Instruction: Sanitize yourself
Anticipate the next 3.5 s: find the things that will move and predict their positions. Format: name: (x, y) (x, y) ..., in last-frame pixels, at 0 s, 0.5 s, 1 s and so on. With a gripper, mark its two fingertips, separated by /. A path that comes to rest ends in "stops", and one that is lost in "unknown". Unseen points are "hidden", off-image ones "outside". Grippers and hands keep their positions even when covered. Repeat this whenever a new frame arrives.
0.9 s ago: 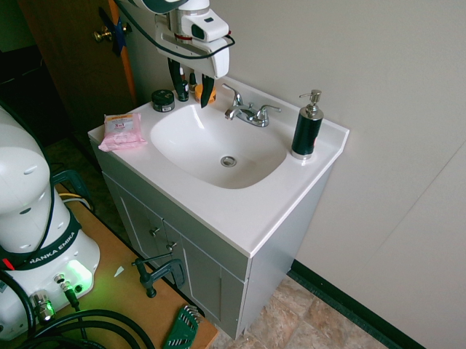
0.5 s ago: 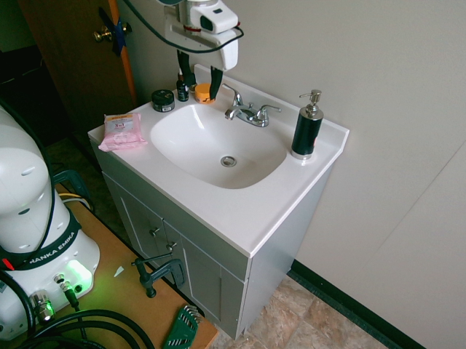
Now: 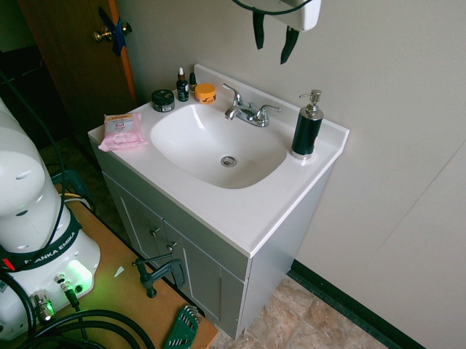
gripper: (280, 62)/(258, 48) (311, 69)/(293, 56) (318, 77)/(308, 69) (320, 84)/(319, 83) (320, 89)/(320, 89) (319, 94)/(319, 94) (301, 76)/(301, 76) (260, 86)/(257, 84)

